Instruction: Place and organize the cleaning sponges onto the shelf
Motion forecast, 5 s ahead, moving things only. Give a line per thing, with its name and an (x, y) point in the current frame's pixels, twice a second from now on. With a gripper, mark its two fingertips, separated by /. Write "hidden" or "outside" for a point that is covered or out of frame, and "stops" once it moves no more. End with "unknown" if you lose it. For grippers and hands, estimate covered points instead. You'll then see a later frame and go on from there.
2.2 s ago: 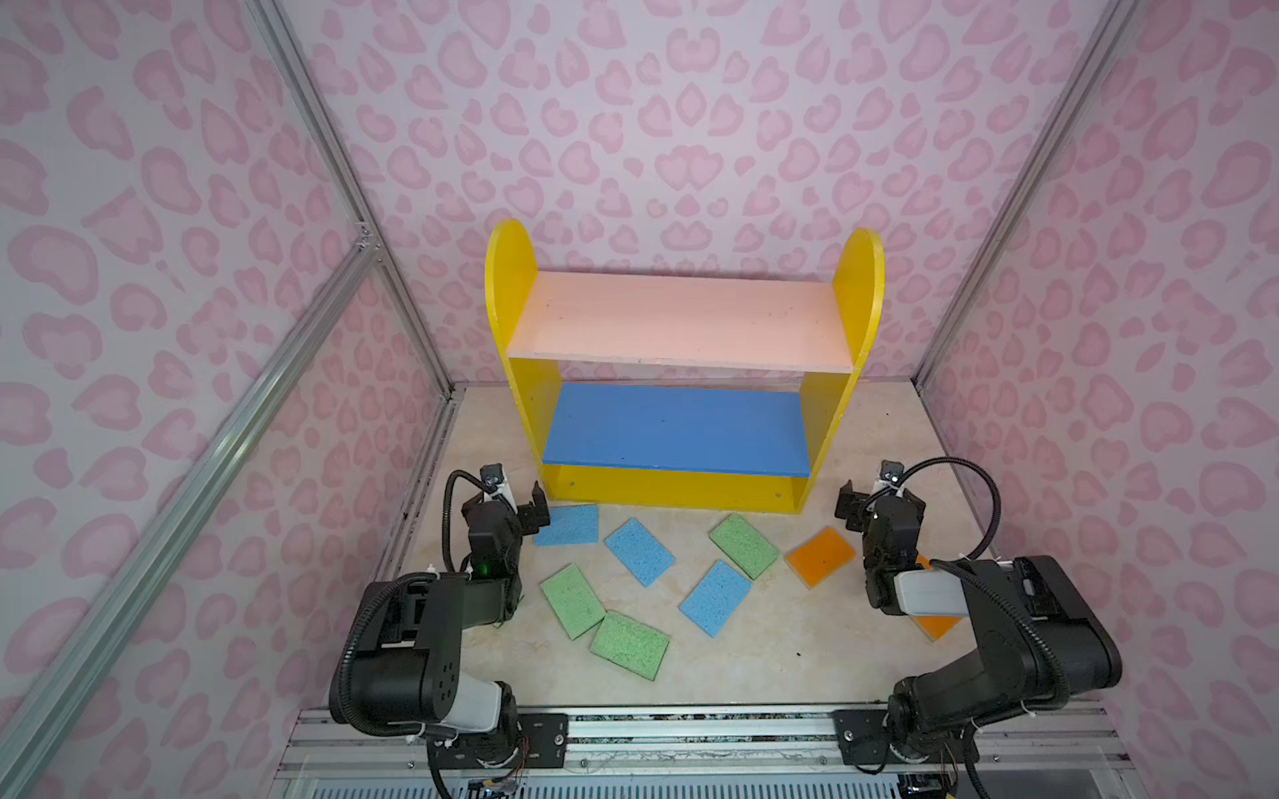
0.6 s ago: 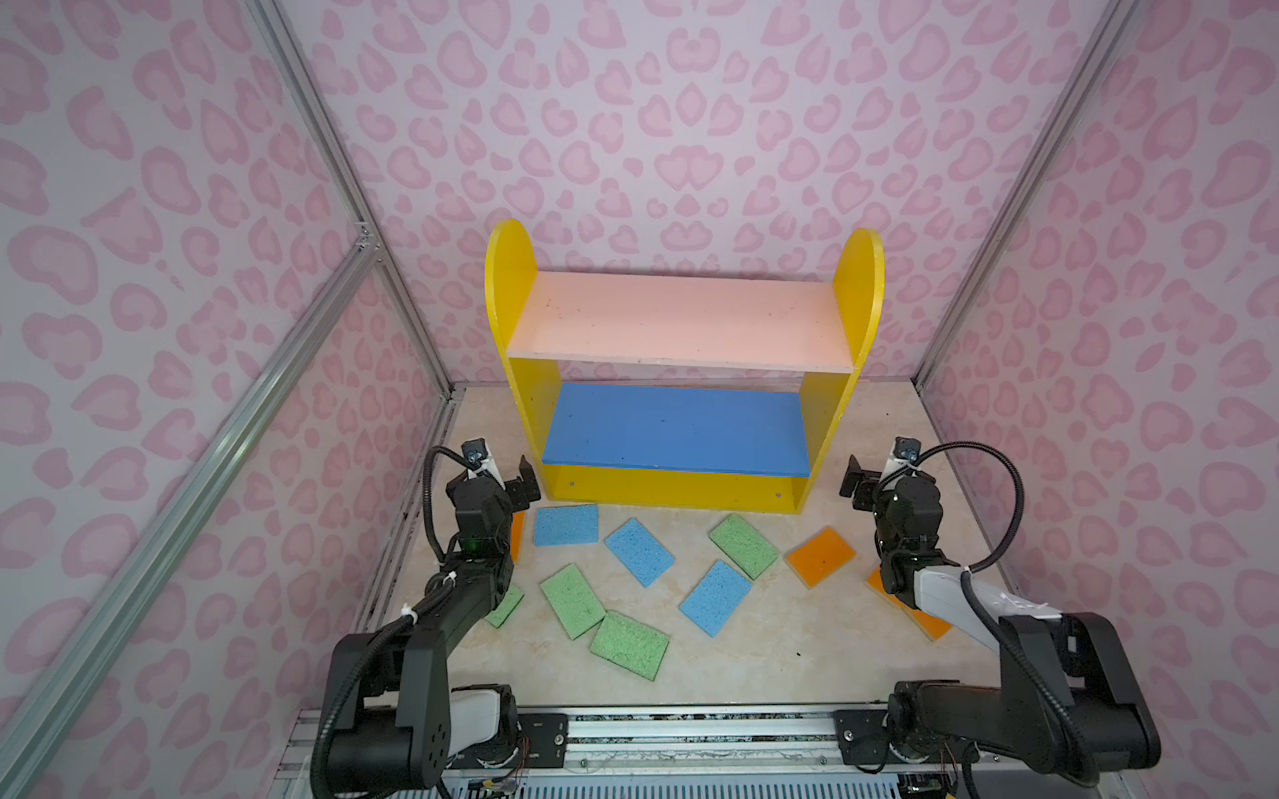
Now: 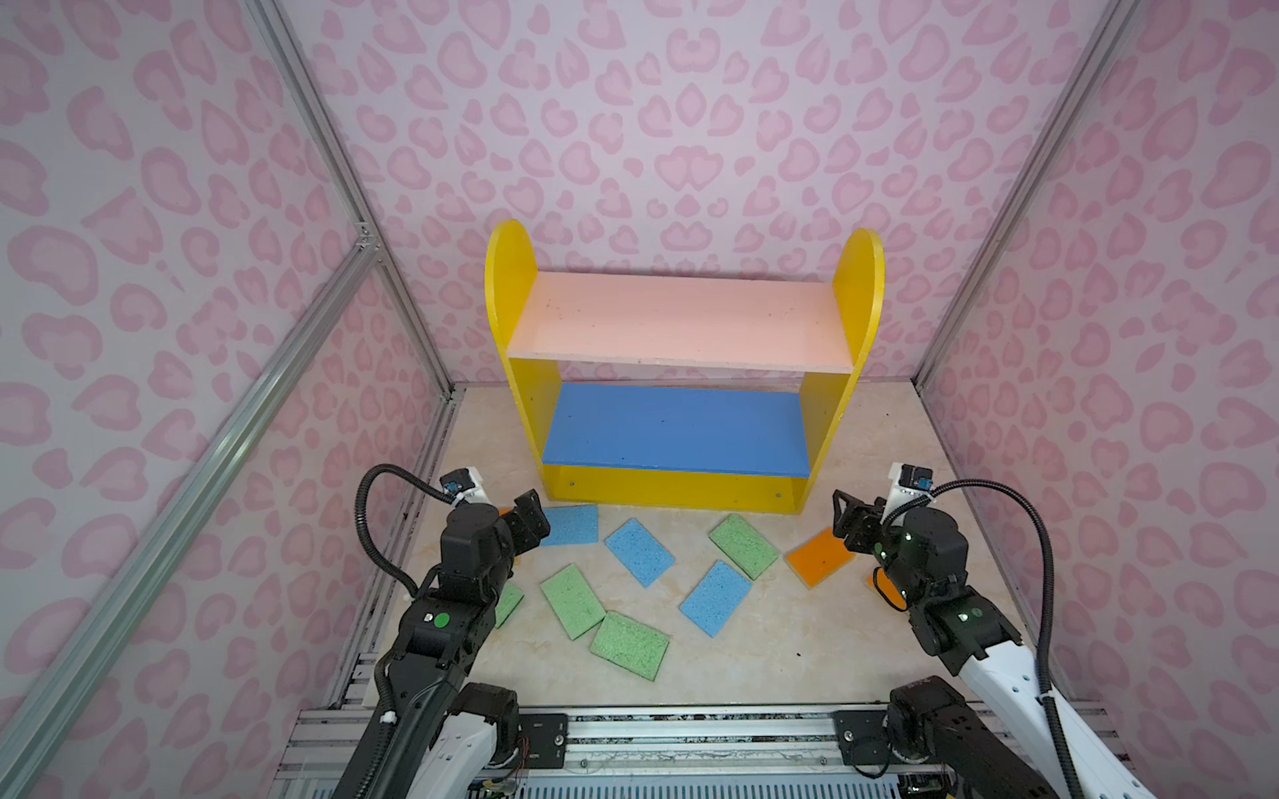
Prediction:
green sponge: (572, 599) (572, 599) (572, 599) (573, 596) (575, 594) (589, 566) (604, 540) (613, 523) (618, 513) (623, 502) (625, 426)
robot's left gripper: (496, 514)/(537, 494) (535, 602)/(561, 587) (538, 620)/(559, 606) (549, 609)/(561, 600) (560, 600)/(561, 600) (571, 564)/(571, 564) (586, 543)/(587, 543) (596, 522)/(596, 521) (600, 521)/(600, 521) (574, 530)/(605, 506) (552, 561)/(587, 535)
robot's right gripper: (833, 494)/(870, 501) (734, 538)/(767, 533) (702, 542)/(730, 538) (698, 546)/(725, 541) (691, 551)/(717, 546) (670, 560)/(694, 554) (648, 555)/(662, 555) (638, 544)/(647, 544) (639, 537)/(639, 537) (650, 526)/(650, 526) (667, 460)/(668, 460)

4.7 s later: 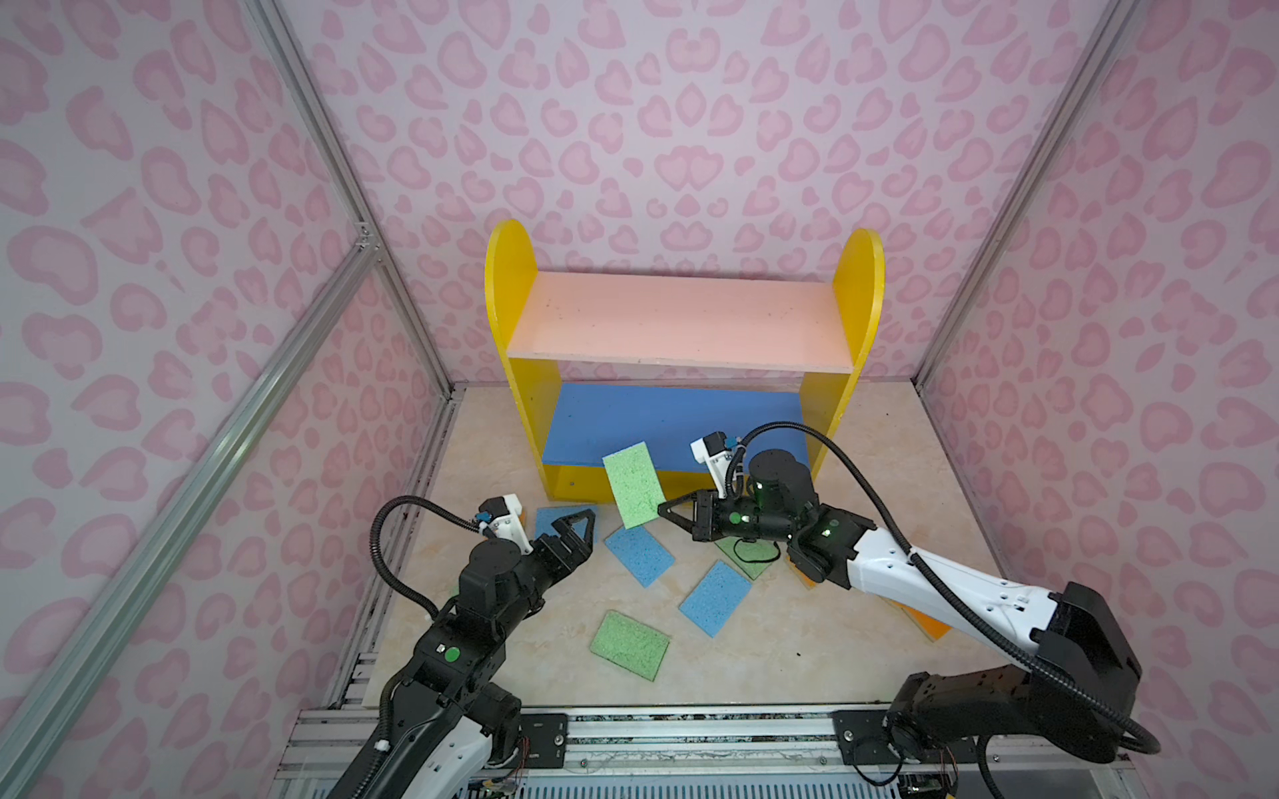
green sponge: (633, 483) (621, 398) (581, 329) (544, 299) (540, 310) stops
green sponge: (630, 643) (630, 643) (630, 643) (630, 643) (630, 643) (630, 643) (630, 643) (630, 643) (630, 642) (636, 619) (650, 584)
robot's left gripper: (560, 538)/(592, 514) (550, 562)/(586, 537) (546, 567)/(583, 543) (545, 570)/(583, 547) (545, 571)/(583, 548) (543, 569)/(582, 547) (555, 568)/(588, 555) (575, 605)/(598, 597) (589, 627)/(608, 623) (607, 612)/(607, 612) (619, 568)/(620, 568)
robot's right gripper: (659, 509)/(660, 509) (658, 427)/(658, 427) (601, 359)/(602, 359) (556, 328)/(557, 329) (548, 323)/(558, 327) (546, 340)/(563, 344) (579, 364)/(598, 363) (668, 476)/(685, 473) (715, 513)/(730, 513) stops

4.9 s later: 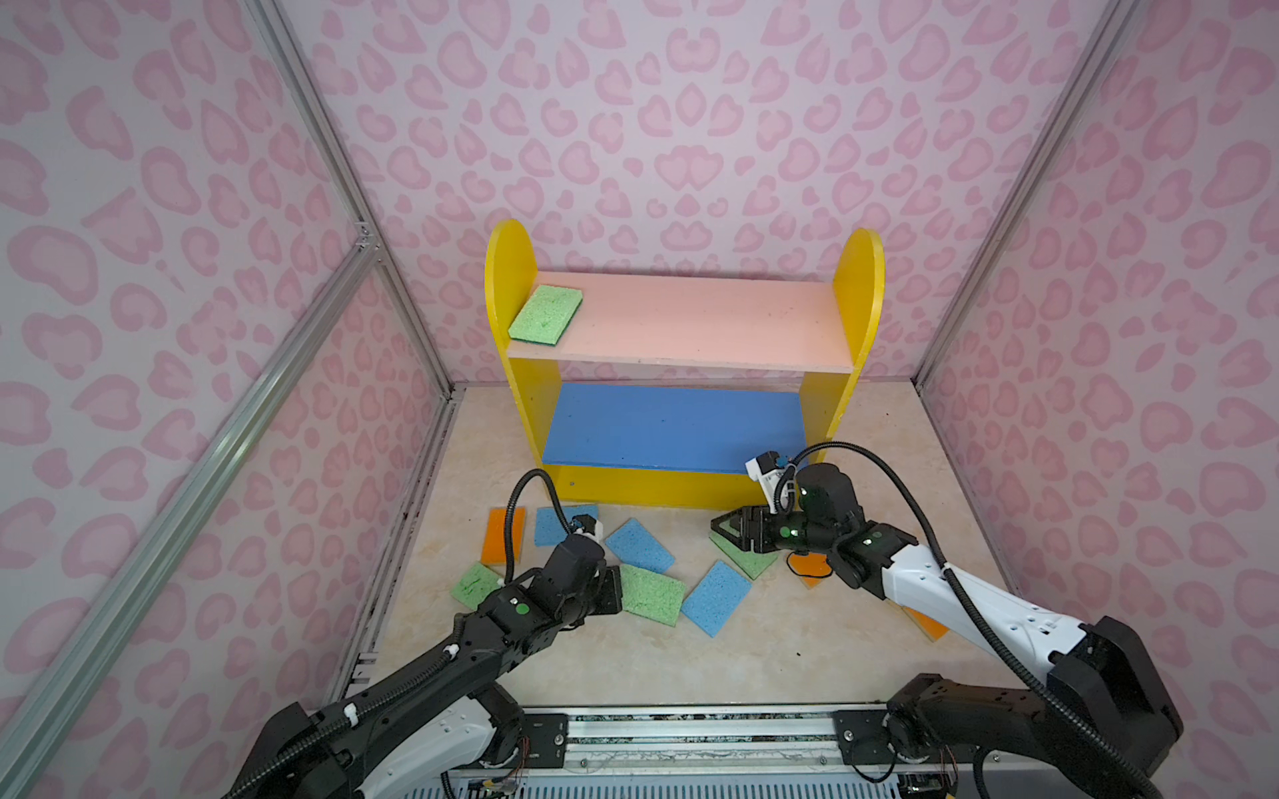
green sponge: (646, 593) (665, 545) (667, 536) (670, 523) (667, 478) (650, 396) (633, 328) (629, 315) stops
robot's left gripper: (618, 579)/(619, 579) (634, 530)/(635, 530) (640, 518)/(641, 518) (607, 510)/(651, 509) (557, 533)/(604, 521) (554, 550)/(599, 538) (556, 555)/(600, 543) stops
robot's right gripper: (712, 524)/(730, 522) (706, 526)/(718, 525) (699, 526)/(705, 526) (702, 518)/(704, 518) (705, 476)/(706, 476) (693, 406)/(694, 406) (671, 334)/(672, 334) (661, 313)/(667, 315) (654, 316)/(662, 318) (626, 326)/(635, 327) (608, 326)/(614, 326)

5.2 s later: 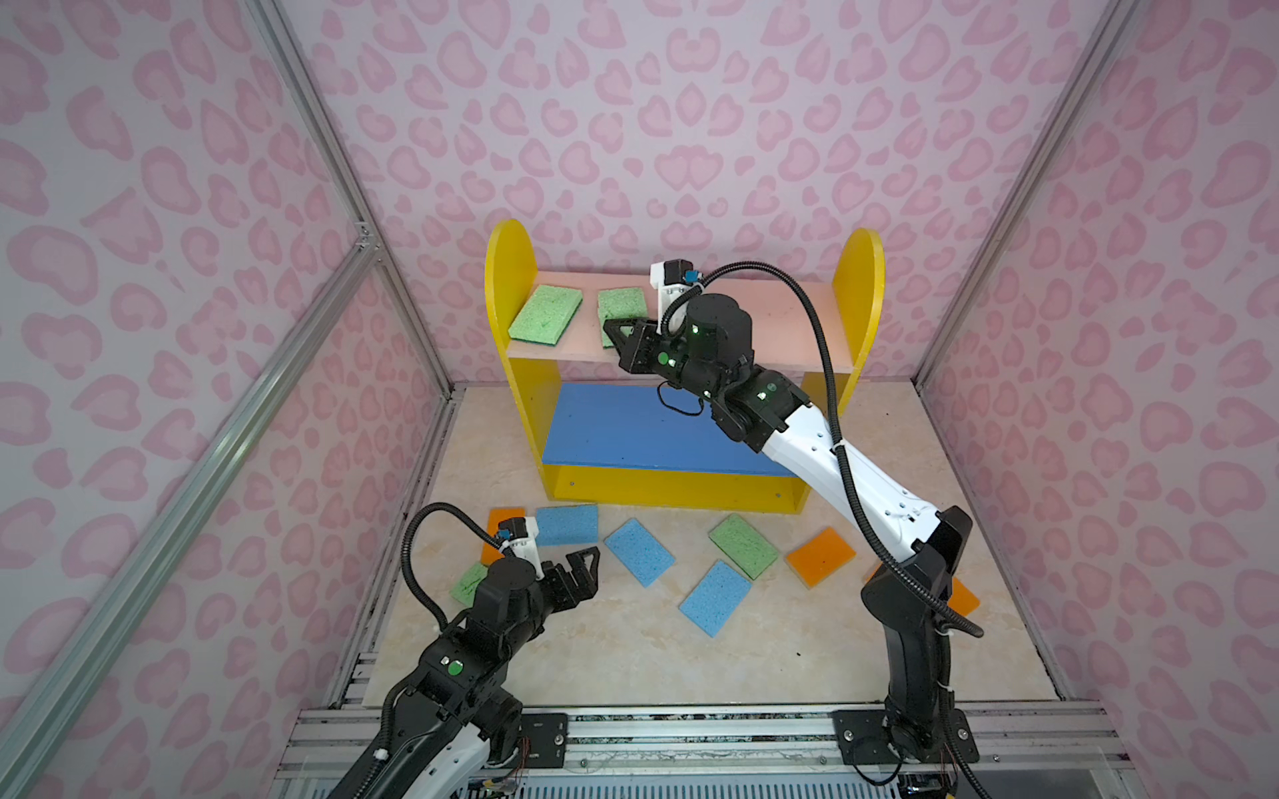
green sponge: (624, 318) (624, 318) (624, 318) (624, 318) (621, 318) (609, 319) (604, 320) (598, 322) (586, 324) stops
robot's left gripper: (554, 563)/(597, 550) (553, 565)/(596, 552) (552, 563)/(596, 550) (551, 563)/(595, 550) (551, 563)/(594, 550) (549, 566)/(592, 553) (547, 567)/(591, 555) (546, 567)/(591, 555) (547, 568)/(592, 556) (583, 573)/(620, 568) (643, 563)/(683, 561)
robot's right gripper: (604, 324)/(609, 325) (593, 323)/(599, 323) (617, 318)/(632, 318) (639, 319)/(658, 319) (635, 322)/(645, 321) (623, 317)/(632, 317) (638, 315)/(641, 315) (612, 333)/(624, 333) (597, 342)/(620, 341) (660, 418)/(681, 414) (756, 509)/(773, 513)

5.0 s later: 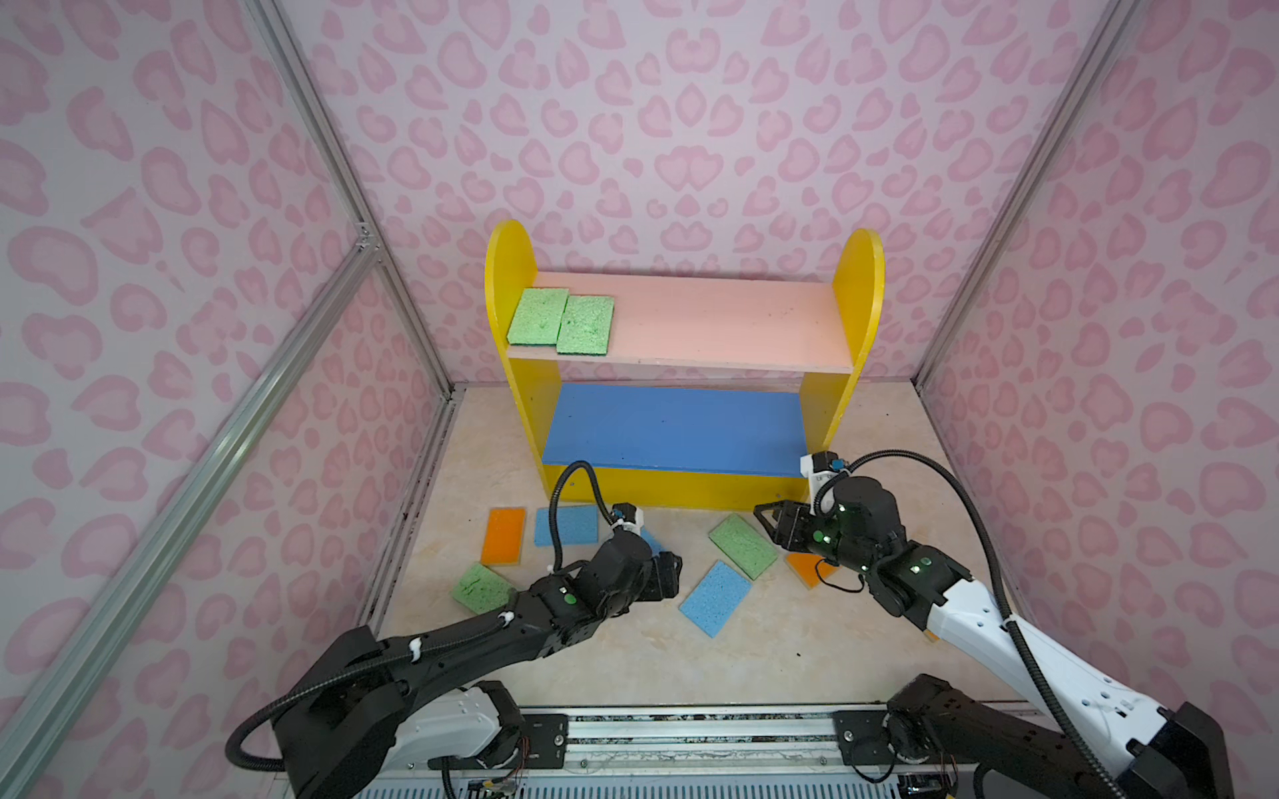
green sponge: (743, 543) (743, 543) (745, 545) (735, 543) (718, 538) (701, 533) (645, 540) (632, 540) (633, 538) (638, 524) (646, 492)
robot's left gripper: (643, 563)/(682, 561) (698, 551)/(730, 550) (710, 549)/(737, 545) (725, 546)/(736, 544) (728, 534)/(729, 534) (683, 528)/(684, 528) (612, 531)/(613, 531) (610, 537)/(610, 537) (613, 536)/(613, 536) (612, 535)/(613, 534) (571, 541)/(611, 523)
robot's right gripper: (756, 509)/(773, 513) (813, 522)/(828, 533) (819, 524)/(832, 535) (819, 526)/(833, 536) (807, 528)/(825, 540) (758, 533)/(772, 536) (680, 540)/(696, 537) (658, 547)/(671, 544) (654, 554)/(665, 551) (658, 549)/(659, 549) (676, 510)/(677, 510)

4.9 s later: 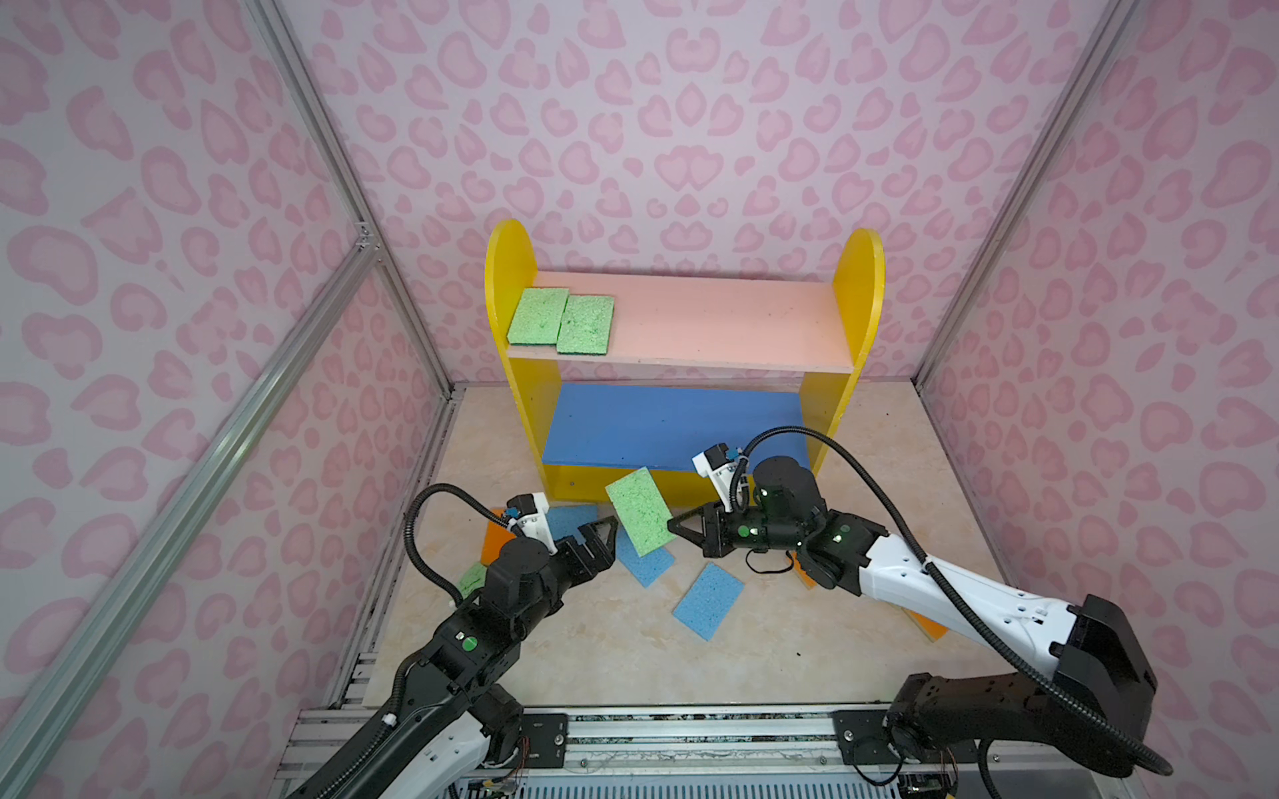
green sponge: (642, 511) (663, 416) (660, 326) (641, 308) (637, 320) stops
robot's left gripper: (576, 538)/(615, 520) (565, 558)/(606, 540) (564, 566)/(606, 548) (564, 570)/(606, 552) (566, 570)/(608, 552) (552, 556)/(596, 538) (504, 542)/(554, 516) (503, 595)/(547, 562) (510, 599)/(551, 566) (548, 581)/(589, 556) (614, 562)/(657, 545)
robot's right gripper: (670, 524)/(670, 523) (694, 445)/(694, 445) (684, 342)/(685, 342) (657, 324)/(662, 325) (651, 318)/(664, 321) (653, 307)/(670, 309) (722, 371)/(737, 367) (728, 474)/(739, 475) (717, 497)/(725, 498) stops

